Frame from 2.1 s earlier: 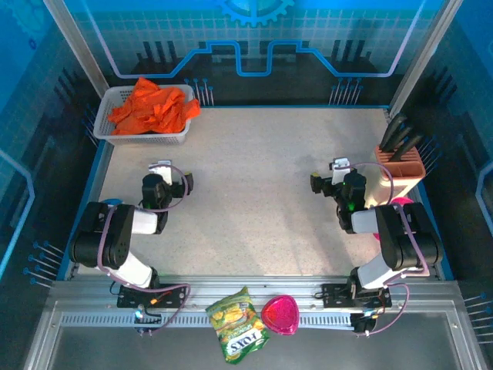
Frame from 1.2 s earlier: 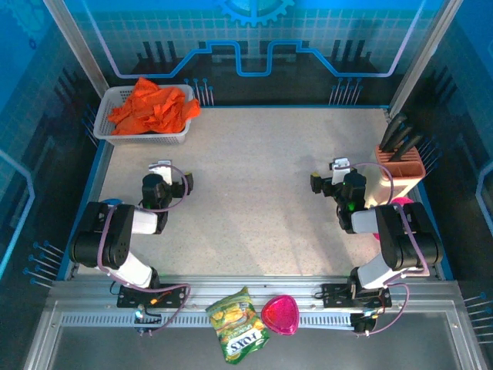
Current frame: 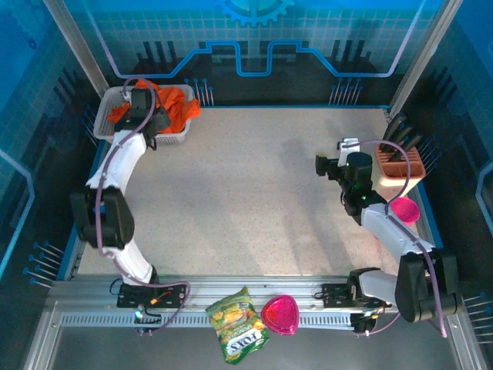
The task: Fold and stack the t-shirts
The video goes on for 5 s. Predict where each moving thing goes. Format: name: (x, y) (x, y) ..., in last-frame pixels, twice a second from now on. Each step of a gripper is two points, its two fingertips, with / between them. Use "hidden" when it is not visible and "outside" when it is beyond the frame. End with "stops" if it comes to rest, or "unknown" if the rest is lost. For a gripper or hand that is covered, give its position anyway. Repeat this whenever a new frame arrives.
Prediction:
orange t-shirt: (153, 109) (153, 109) (153, 109) (156, 108) (235, 158) (272, 179) (280, 183) stops
robot's left gripper: (140, 124)/(159, 117) (141, 124)/(156, 118) (155, 119)/(157, 119) (168, 88)/(168, 88) (274, 153)/(275, 153) (285, 196)/(306, 208) (222, 168)/(251, 172) (188, 173)/(217, 170) (184, 177)/(213, 173) (186, 178)/(214, 174) (185, 181)/(213, 177)
robot's right gripper: (323, 156)/(351, 154) (311, 171)/(336, 167) (310, 174)/(335, 170) (318, 172)/(344, 168) (317, 165)/(345, 160) (323, 181)/(351, 176) (294, 208)/(314, 197) (255, 227)/(261, 213) (260, 216)/(264, 212) (264, 211)/(264, 211) (255, 210)/(268, 202)

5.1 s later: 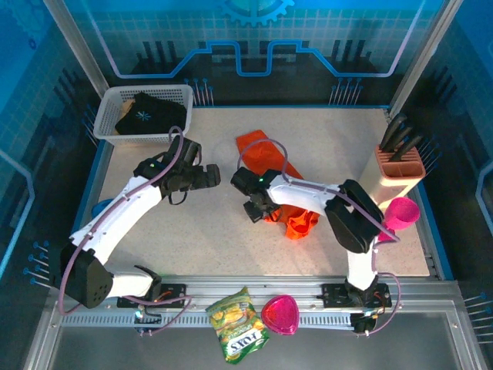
orange t-shirt: (280, 183) (280, 184) (277, 188) (279, 183) (280, 180) (281, 181) (280, 184) (274, 191) (265, 189) (259, 180) (256, 176)
robot's left gripper: (185, 181)/(213, 177) (185, 183)/(213, 179) (181, 182)/(210, 178) (180, 184)/(209, 180) (205, 189)/(233, 189) (226, 157)/(249, 154) (243, 155)/(243, 155) (207, 155)/(208, 155) (210, 153)/(210, 153) (215, 127)/(215, 127) (200, 124)/(225, 125)
robot's right gripper: (257, 215)/(268, 208) (260, 218)/(260, 217) (240, 204)/(241, 204) (276, 137)/(277, 136) (320, 141)/(321, 141) (323, 149)/(324, 149) (319, 157)/(320, 157) (326, 160)/(327, 160) (337, 139)/(337, 139) (331, 133)/(331, 133) (310, 134)/(328, 133)

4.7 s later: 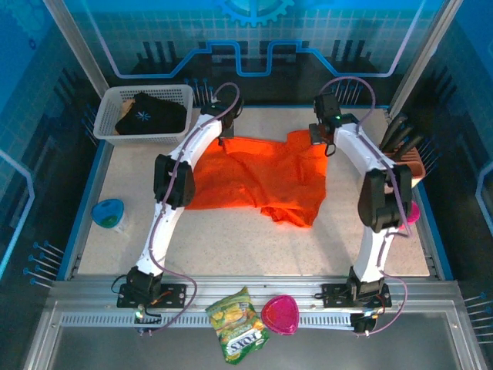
robot's left gripper: (206, 131)/(222, 132) (193, 113)/(221, 113) (171, 172)/(197, 171) (176, 189)/(203, 184) (174, 192)/(198, 186) (192, 183)/(193, 183) (192, 157)/(195, 156) (180, 156)/(204, 150) (170, 184)/(184, 178) (175, 192)/(186, 186) (181, 193)/(181, 193)
robot's right gripper: (323, 135)/(324, 135) (311, 136)/(333, 136) (294, 188)/(315, 186) (282, 210)/(301, 209) (276, 219)/(288, 218) (295, 213)/(295, 212) (332, 191)/(332, 191) (314, 171)/(332, 172) (307, 190)/(326, 191) (308, 204)/(325, 205) (309, 206)/(323, 206)

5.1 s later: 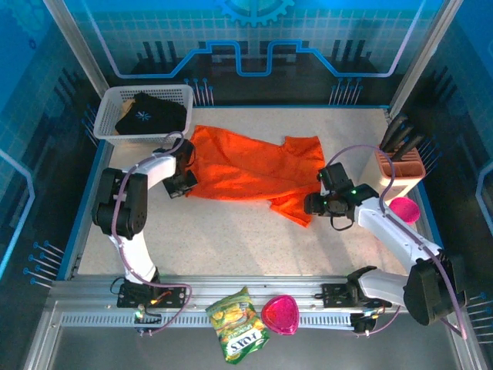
orange t-shirt: (259, 170) (260, 170) (260, 170) (260, 171) (259, 184) (254, 197) (251, 197) (249, 197) (251, 192) (260, 175) (262, 170)
robot's left gripper: (184, 193)/(185, 193) (187, 183)/(188, 183) (187, 181)/(187, 181) (186, 181)/(186, 181) (180, 180)/(181, 180) (174, 202)/(174, 201) (165, 218)/(183, 211) (159, 210)/(187, 199) (171, 212)/(198, 203) (184, 214)/(210, 207) (186, 211)/(212, 205)
robot's right gripper: (308, 206)/(323, 207) (304, 227)/(317, 230) (305, 223)/(310, 225) (308, 214)/(309, 214) (301, 243)/(301, 243) (302, 258)/(303, 258) (297, 247)/(312, 249) (313, 206)/(319, 206) (302, 186)/(303, 187) (313, 153)/(314, 153) (318, 167)/(328, 170)

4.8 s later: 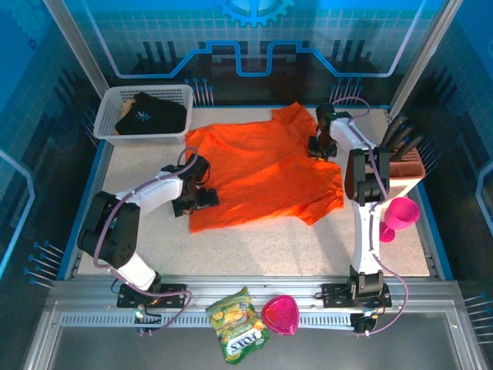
orange t-shirt: (262, 170) (262, 170) (262, 170) (262, 170) (262, 171) (266, 177) (269, 185) (270, 186) (270, 187) (272, 189) (274, 190)
robot's left gripper: (187, 212)/(212, 205) (186, 212)/(211, 206) (192, 203)/(215, 198) (192, 204)/(215, 198) (193, 204)/(216, 199) (193, 202)/(217, 198) (192, 206)/(215, 202) (198, 208)/(215, 204) (194, 212)/(216, 207) (190, 182)/(216, 176) (200, 147)/(210, 145)
robot's right gripper: (313, 158)/(317, 159) (326, 197)/(338, 201) (333, 201)/(343, 205) (335, 199)/(339, 201) (340, 200)/(340, 200) (333, 232)/(334, 232) (342, 253)/(343, 254) (331, 221)/(344, 226) (323, 215)/(329, 217) (328, 219)/(335, 223) (331, 221)/(336, 223)

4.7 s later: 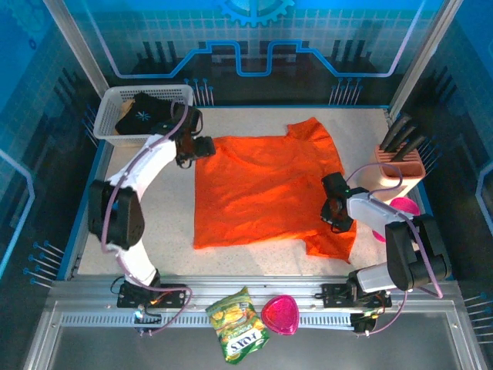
orange t-shirt: (274, 190) (274, 190) (274, 190) (274, 190) (274, 190) (273, 189) (272, 187) (272, 187) (268, 196) (263, 200) (264, 199)
robot's left gripper: (189, 158)/(209, 152) (199, 146)/(210, 145) (195, 146)/(207, 145) (197, 148)/(210, 147) (205, 149)/(206, 149) (209, 130)/(209, 130) (207, 138)/(207, 138) stops
robot's right gripper: (329, 219)/(336, 223) (331, 221)/(336, 224) (331, 222)/(335, 224) (331, 222)/(334, 223) (334, 219)/(336, 220) (320, 180)/(334, 184) (322, 142)/(333, 144) (328, 149)/(330, 150) (321, 164)/(322, 164) (287, 183)/(292, 183) (310, 167)/(323, 171)

